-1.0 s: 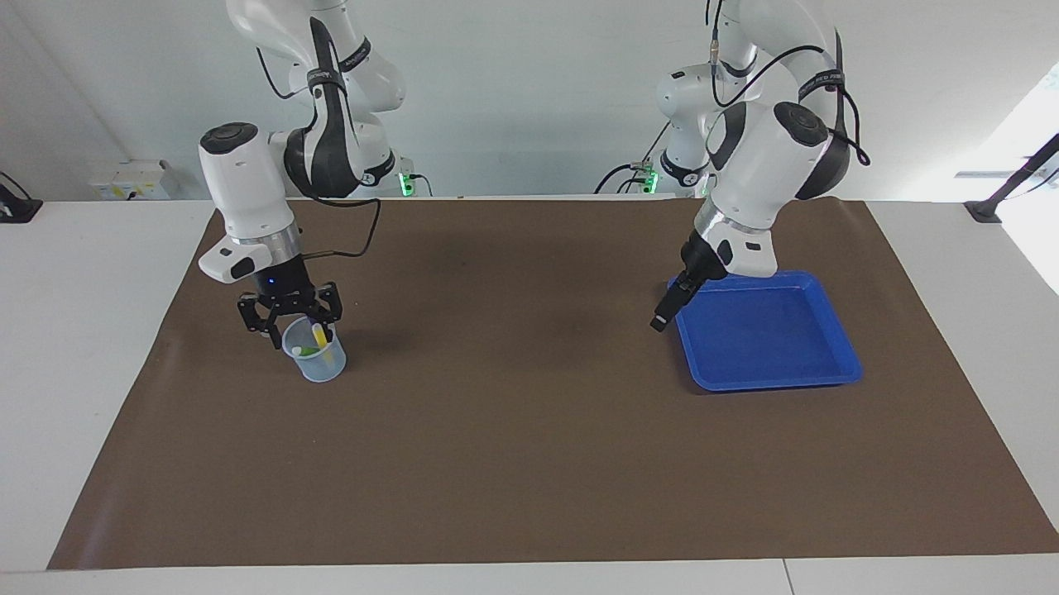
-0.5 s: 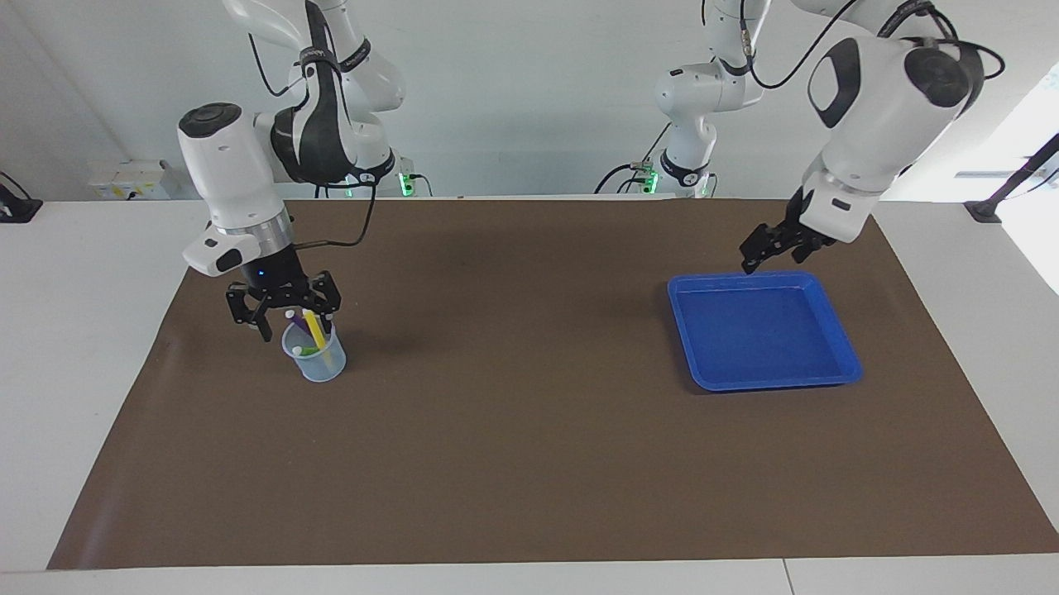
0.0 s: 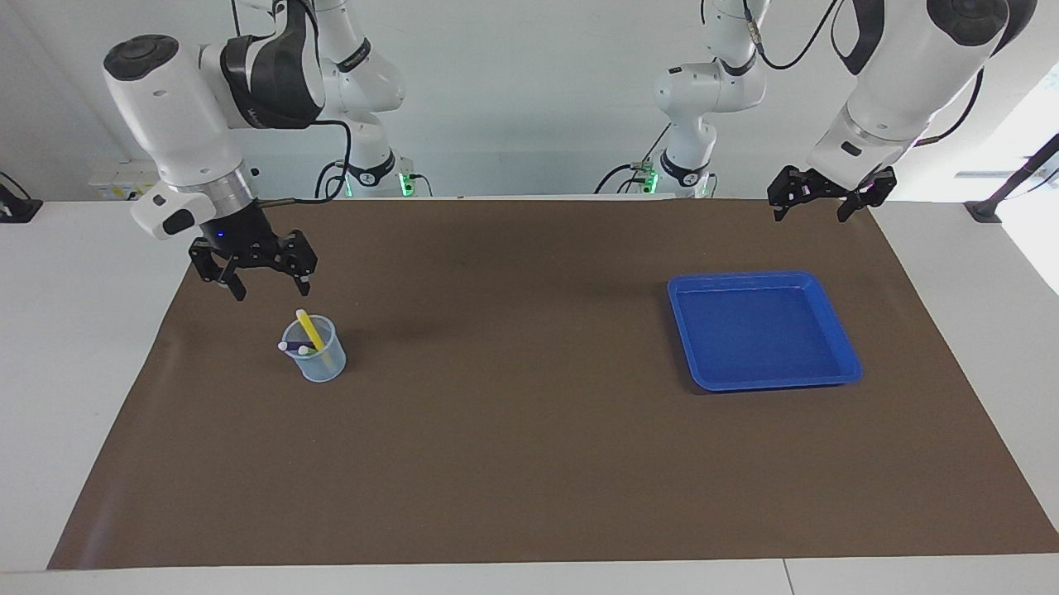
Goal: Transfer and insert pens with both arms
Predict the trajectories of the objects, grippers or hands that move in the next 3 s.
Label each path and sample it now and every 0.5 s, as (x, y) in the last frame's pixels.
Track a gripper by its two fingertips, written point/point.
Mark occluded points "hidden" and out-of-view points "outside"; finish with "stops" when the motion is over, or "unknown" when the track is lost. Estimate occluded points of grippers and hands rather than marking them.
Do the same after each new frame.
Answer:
robot's left gripper: (781, 216)/(840, 216) (781, 234)/(840, 236) (781, 239)/(838, 241) (781, 237)/(838, 239) (779, 224)/(835, 226) stops
robot's right gripper: (244, 297)/(304, 292) (237, 271)/(297, 270) (243, 256)/(303, 258) (249, 236)/(311, 238) (239, 225)/(301, 227) (228, 214)/(289, 219) (229, 211)/(290, 216)

